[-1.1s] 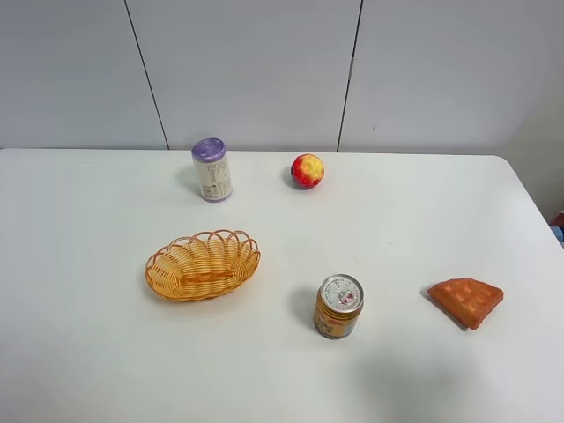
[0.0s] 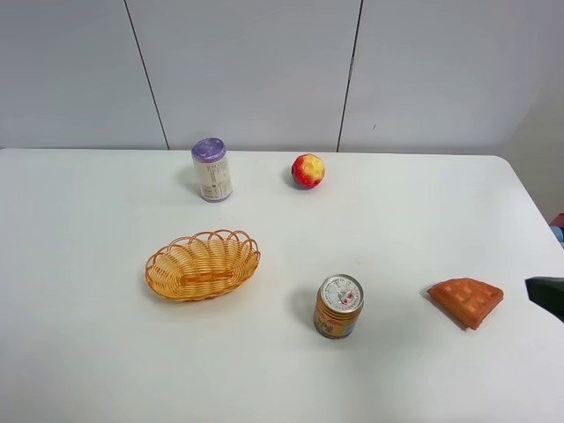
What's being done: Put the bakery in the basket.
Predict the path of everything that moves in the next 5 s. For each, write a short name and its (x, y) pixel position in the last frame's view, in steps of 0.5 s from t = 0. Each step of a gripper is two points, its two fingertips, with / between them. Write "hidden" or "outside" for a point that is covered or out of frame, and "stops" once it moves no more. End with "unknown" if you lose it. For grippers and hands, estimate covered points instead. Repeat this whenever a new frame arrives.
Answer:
brown waffle wedge: (466, 300) (466, 300) (466, 300) (467, 299) (467, 300) (466, 301) (440, 236) (316, 169) (211, 225) (204, 244) (205, 258)
black robot gripper: outside (449, 294)/(471, 295) (450, 312)/(469, 293) (462, 334)/(472, 288) (465, 334)/(474, 288) (458, 329)/(472, 290) (420, 260)/(442, 227) (295, 196)/(322, 163) (194, 254)/(219, 220) outside outside

